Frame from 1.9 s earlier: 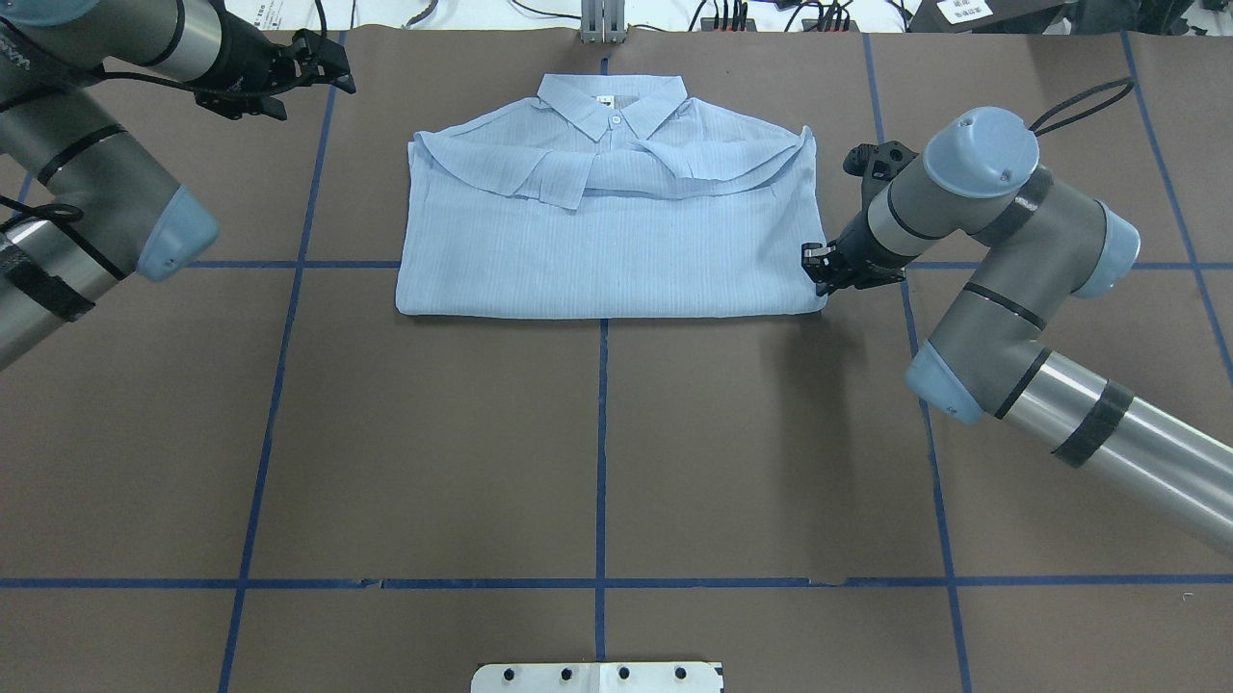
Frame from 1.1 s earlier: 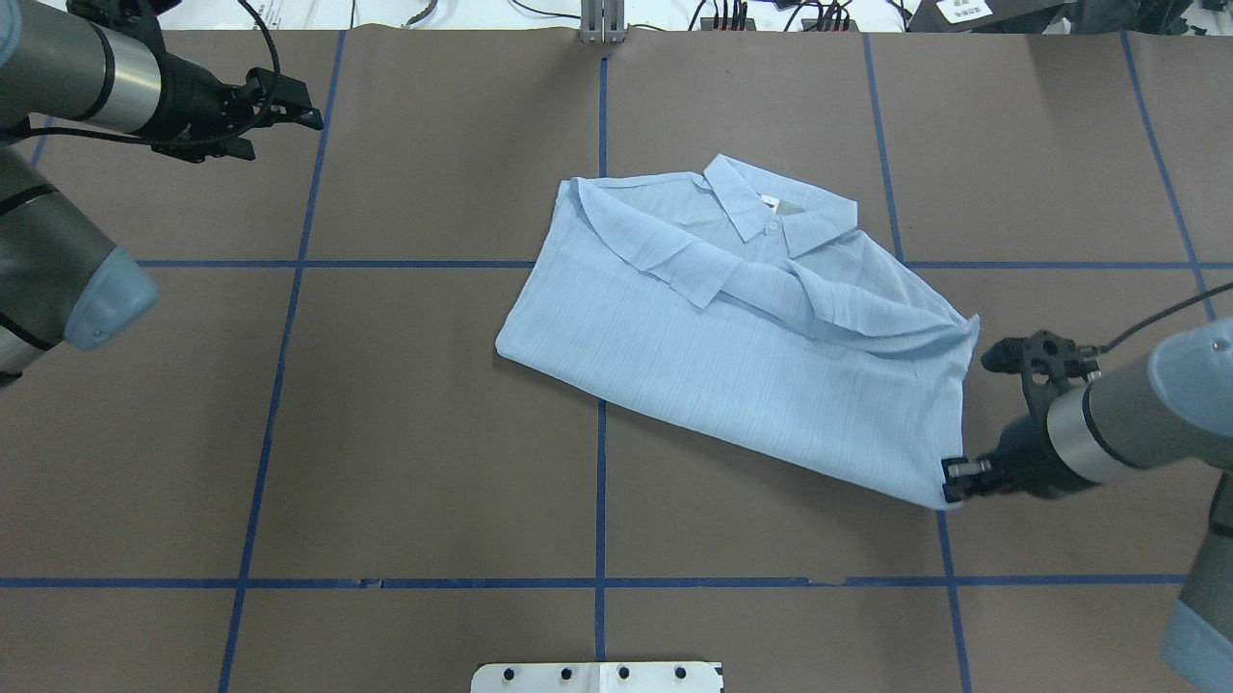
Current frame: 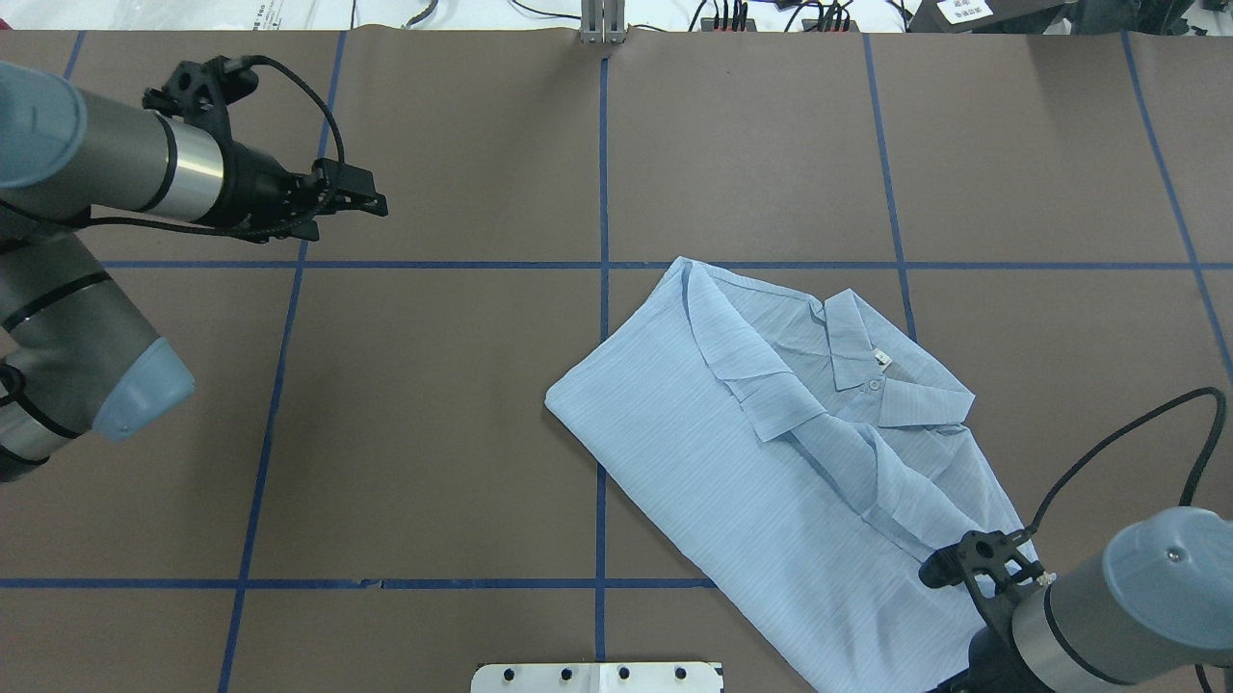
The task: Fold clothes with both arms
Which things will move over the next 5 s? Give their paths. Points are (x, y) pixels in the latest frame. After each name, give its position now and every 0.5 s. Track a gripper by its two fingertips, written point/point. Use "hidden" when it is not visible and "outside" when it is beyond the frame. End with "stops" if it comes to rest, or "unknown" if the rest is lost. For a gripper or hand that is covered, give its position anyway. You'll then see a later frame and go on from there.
light blue collared shirt: (801, 477) (801, 477) (801, 477) (802, 477) (802, 477) (803, 477) (743, 430) (700, 392) (675, 366) (651, 339) (642, 329)
robot's left gripper: (363, 267)/(427, 245) (517, 406)/(582, 379) (554, 418)/(612, 391) (547, 415)/(600, 391) (560, 410)/(592, 395) (573, 382)/(574, 381) (527, 295)/(528, 294) (513, 187)/(513, 187) (523, 133)/(524, 132) (521, 123)/(530, 120) (445, 124)/(497, 110)
robot's right gripper: (893, 667)/(935, 652) (903, 483)/(977, 479) (916, 443)/(990, 443) (920, 437)/(993, 438) (921, 435)/(994, 437) (924, 429)/(998, 431) (932, 412)/(1006, 416) (937, 398)/(1011, 403) (926, 388)/(999, 393) (898, 368)/(970, 373) (837, 347)/(910, 350)

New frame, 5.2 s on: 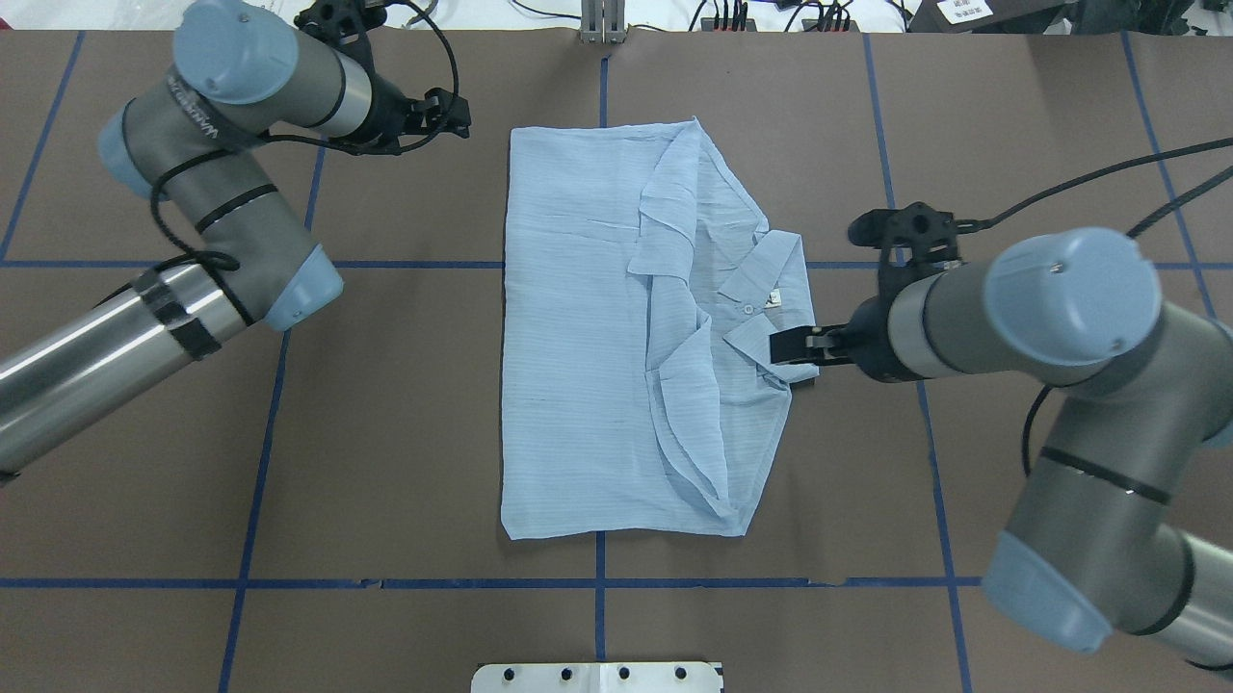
robot's left gripper: (403, 146)/(465, 131) (333, 200)/(402, 186) (324, 221)/(393, 208) (327, 224)/(396, 211) (331, 226)/(399, 213) (333, 225)/(402, 212) (351, 235)/(420, 220) (367, 245)/(435, 230) stops
robot's right gripper: (779, 357)/(856, 355) (688, 419)/(763, 399) (653, 461)/(723, 434) (661, 470)/(728, 442) (673, 466)/(740, 438) (735, 416)/(801, 388) (876, 415)/(948, 385) (788, 351)/(858, 321) (678, 304)/(744, 276) (666, 311)/(727, 282) (697, 321)/(756, 290)

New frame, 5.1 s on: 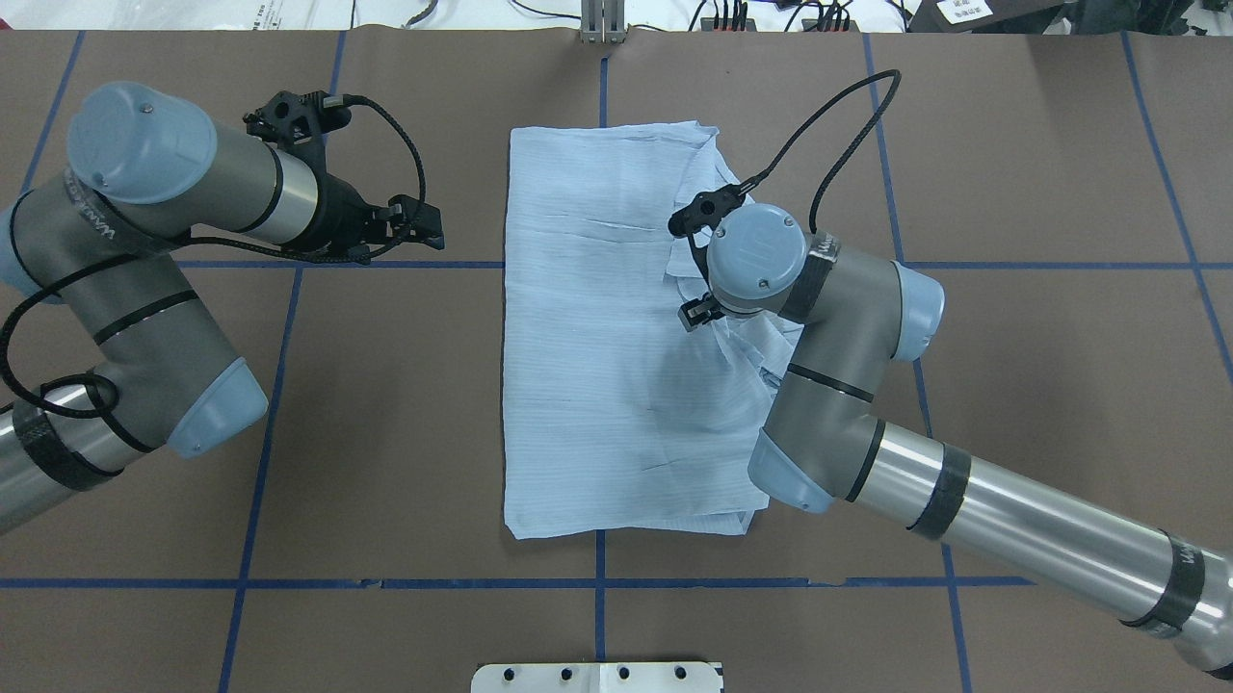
robot's left gripper: (373, 254)/(440, 241) (387, 261)/(454, 247) (411, 281)/(478, 262) (476, 415)/(545, 386) (500, 522)/(563, 499) (500, 529)/(550, 511) (507, 524)/(544, 510) (524, 513)/(531, 510) (529, 498)/(530, 498) stops
robot's right gripper: (709, 315)/(768, 284) (794, 292)/(853, 256) (815, 291)/(877, 256) (831, 338)/(901, 316) (821, 374)/(894, 361) (808, 384)/(881, 372) (805, 386)/(879, 373) (806, 386)/(880, 374) (785, 407)/(861, 404) (728, 478)/(804, 499) (707, 496)/(778, 532)

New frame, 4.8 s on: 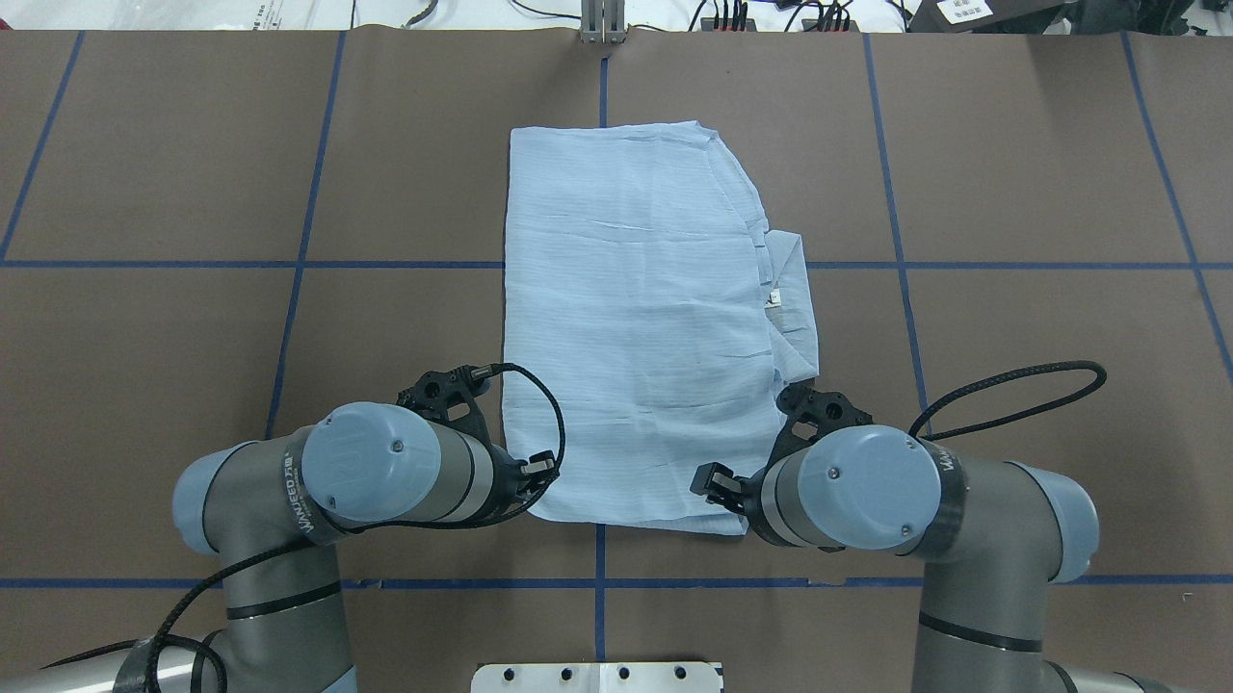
light blue collared shirt: (644, 329) (644, 329) (644, 329) (644, 329) (644, 329) (644, 329) (644, 329) (644, 329) (645, 335) (643, 374) (640, 441)
robot's left gripper: (529, 491)/(530, 491) (529, 491)/(530, 491) (531, 491)/(532, 491) (534, 491)/(535, 490) (534, 490)/(535, 490) (534, 491)/(535, 490) (535, 490)/(535, 490) (534, 488)/(535, 487) (540, 492)/(541, 491) (527, 545)/(527, 545) (509, 643)/(510, 643)
robot's right gripper: (714, 496)/(787, 528) (694, 491)/(762, 530) (699, 482)/(765, 521) (706, 483)/(771, 522) (703, 490)/(768, 529) (706, 493)/(766, 528) (714, 499)/(752, 521) (727, 498)/(728, 498) (719, 492)/(719, 492) (724, 543)/(725, 543) (720, 620)/(720, 620)

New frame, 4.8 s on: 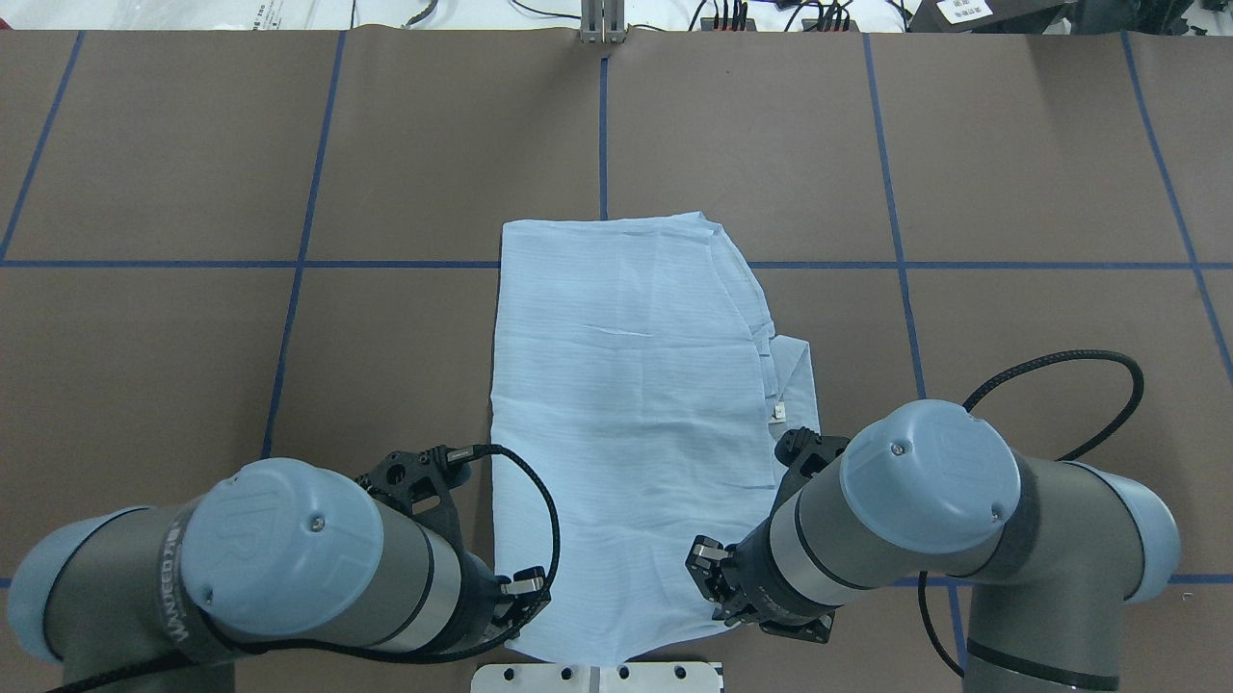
light blue collared shirt: (642, 435) (638, 451) (647, 405) (645, 385) (642, 368) (641, 360) stops
robot's left gripper: (514, 617)/(515, 617) (519, 619)/(520, 619) (518, 467)/(519, 466) (511, 358)/(512, 357) (514, 295)/(515, 295) (504, 265)/(505, 265) (502, 261)/(503, 261) (501, 261)/(502, 261) (488, 256)/(510, 245) (413, 214)/(473, 184) (254, 171)/(321, 157)
robot's right gripper: (721, 611)/(721, 612) (729, 547)/(730, 548) (737, 413)/(737, 413) (723, 332)/(723, 332) (717, 278)/(717, 278) (698, 251)/(698, 251) (691, 243)/(692, 243) (692, 244)/(692, 244) (672, 236)/(712, 252) (678, 211)/(743, 236) (848, 167)/(917, 173)

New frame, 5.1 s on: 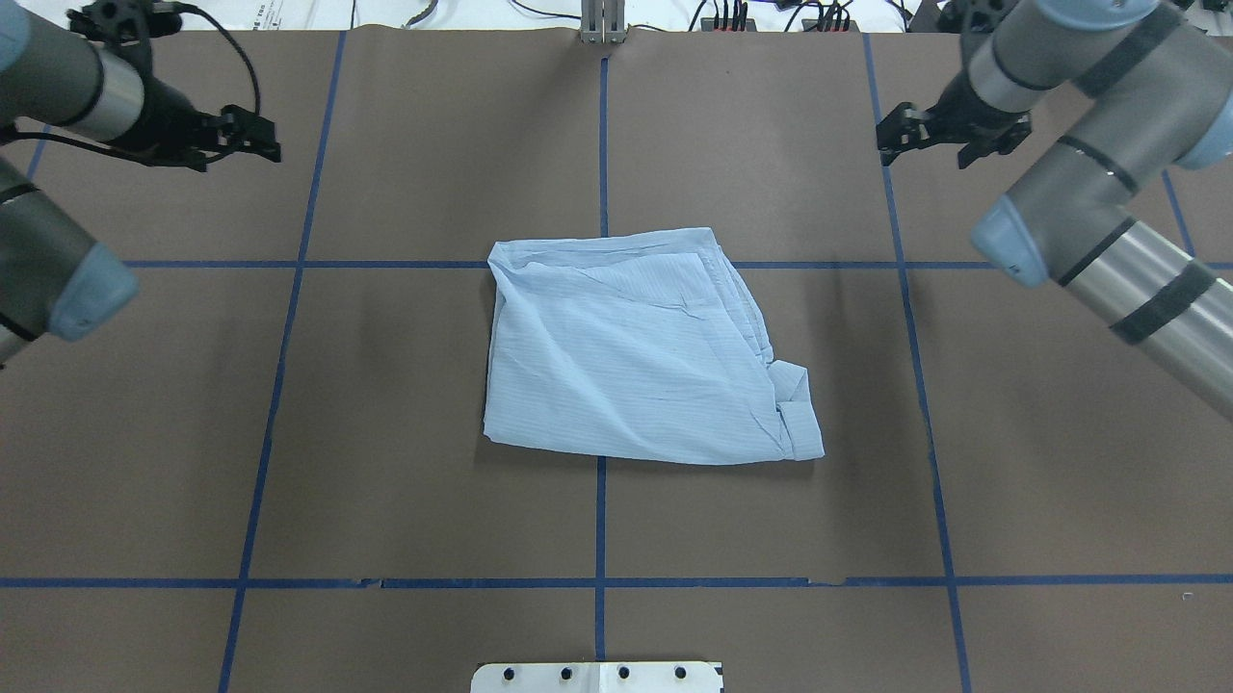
robot's left gripper: (212, 164)/(280, 156) outside/(17, 188) outside outside outside outside outside outside outside stops
robot's right gripper: (888, 161)/(958, 163) (1097, 176)/(1164, 166) (1231, 239)/outside outside outside outside outside stops

